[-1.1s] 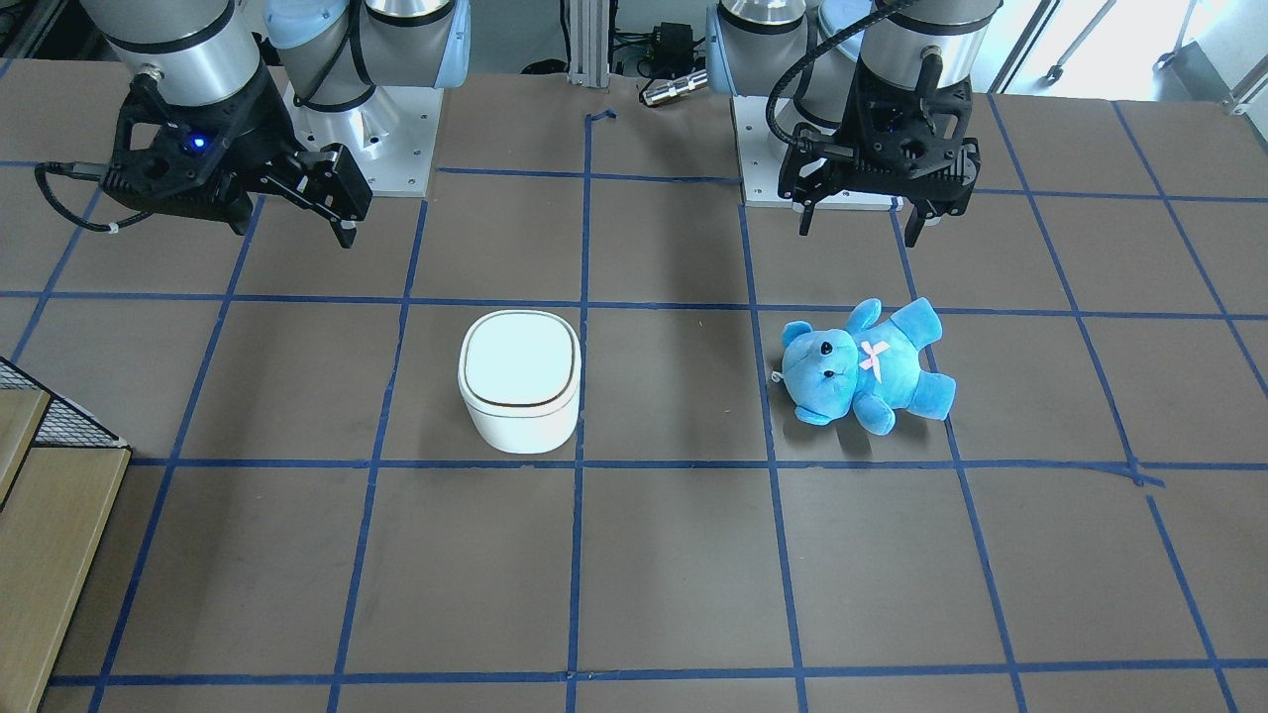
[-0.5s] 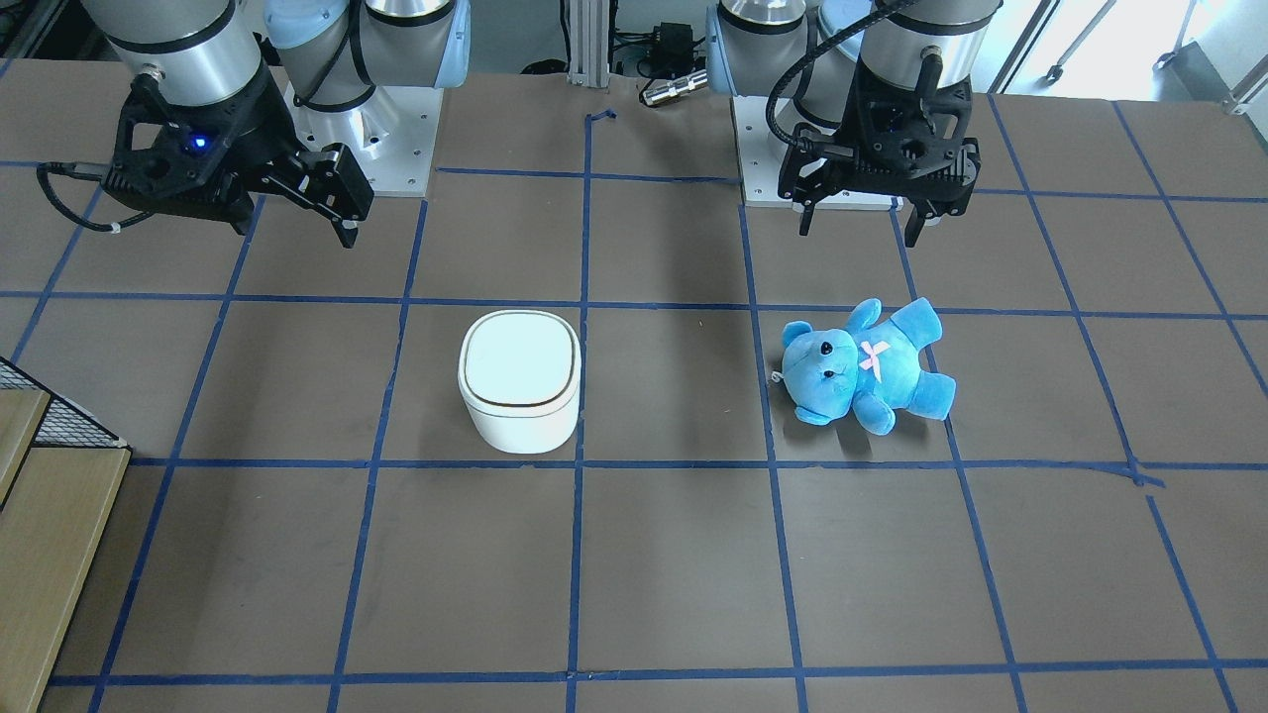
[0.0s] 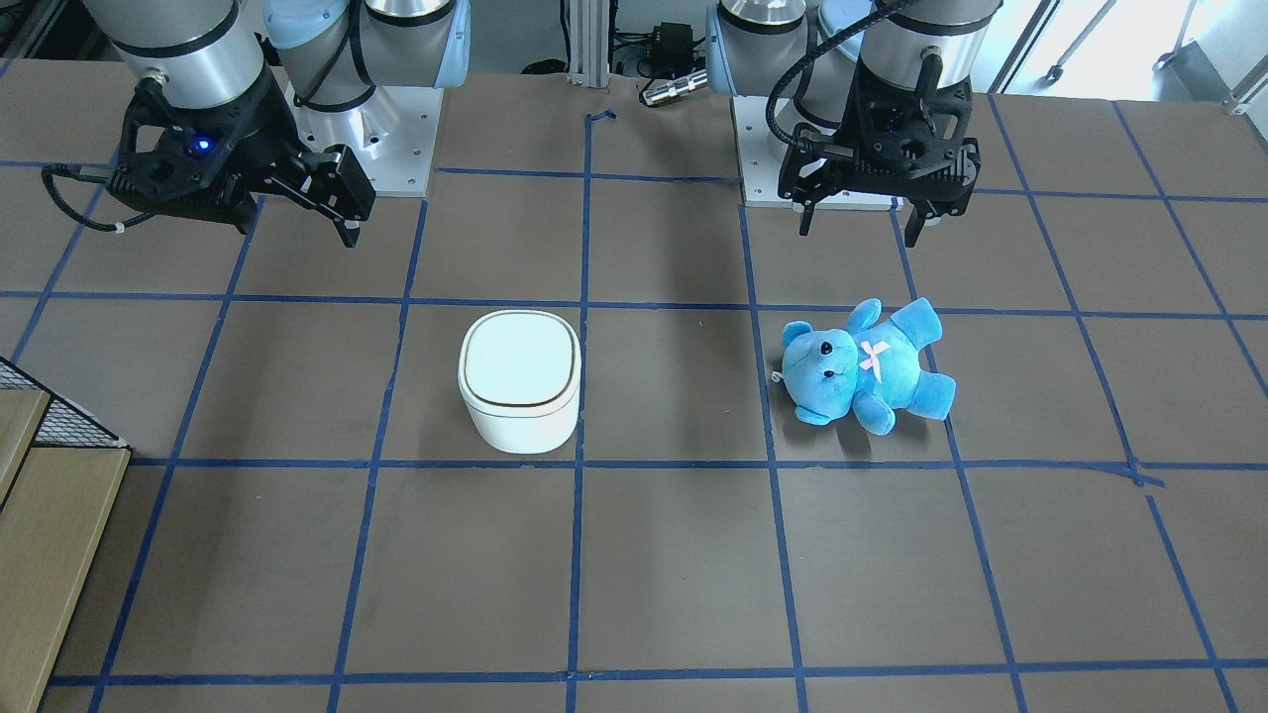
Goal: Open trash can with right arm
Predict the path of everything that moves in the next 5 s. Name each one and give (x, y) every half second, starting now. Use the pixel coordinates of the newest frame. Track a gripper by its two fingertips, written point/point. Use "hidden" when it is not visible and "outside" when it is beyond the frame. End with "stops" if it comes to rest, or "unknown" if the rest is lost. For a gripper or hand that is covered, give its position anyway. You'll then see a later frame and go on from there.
robot's right gripper: (348, 239)/(253, 225) (347, 239)/(252, 224) (346, 239)/(251, 224) (348, 240)/(253, 226) (351, 243)/(260, 229) (349, 245)/(270, 233) (341, 256)/(315, 252) (381, 294)/(381, 294) (441, 336)/(441, 336) (458, 351)/(458, 351) (465, 352)/(465, 352)

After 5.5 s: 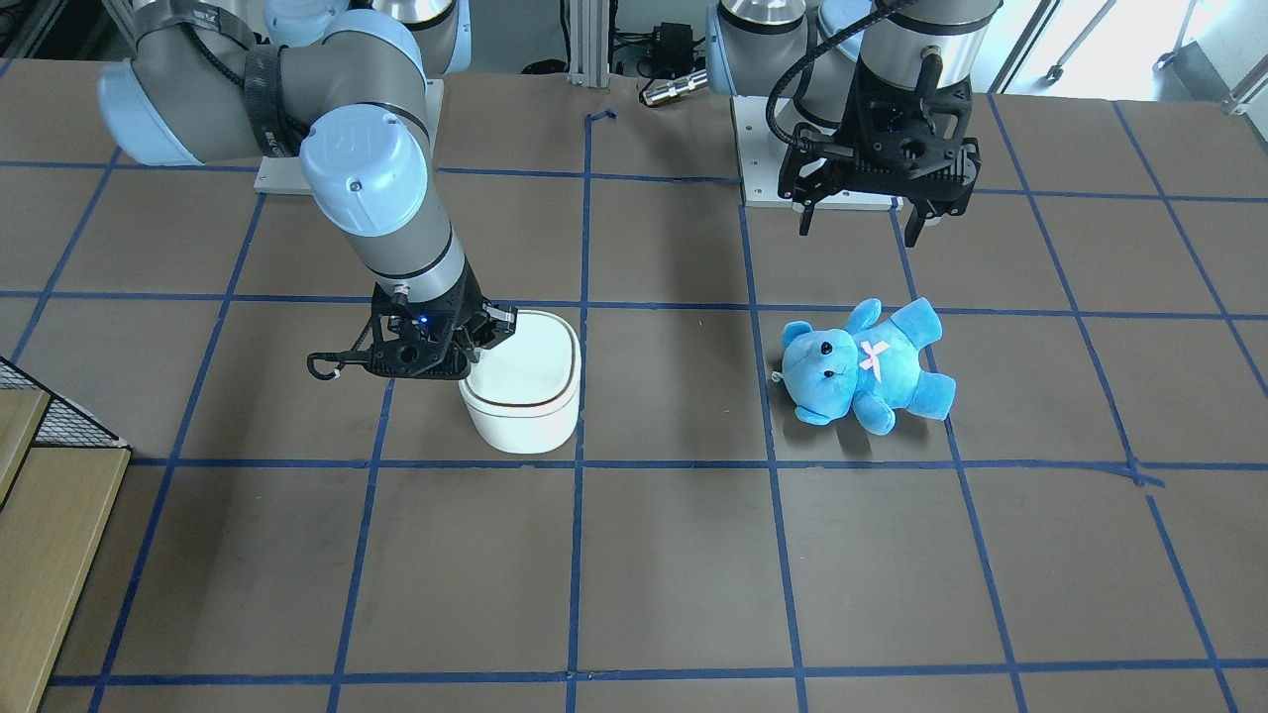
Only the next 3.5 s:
robot's right gripper: (469, 353)/(469, 353) (469, 354)/(469, 354) (469, 354)/(469, 354) (473, 355)/(473, 355) (467, 340)/(446, 339) (412, 299)/(325, 295) (355, 245)/(258, 239) (353, 232)/(255, 226)

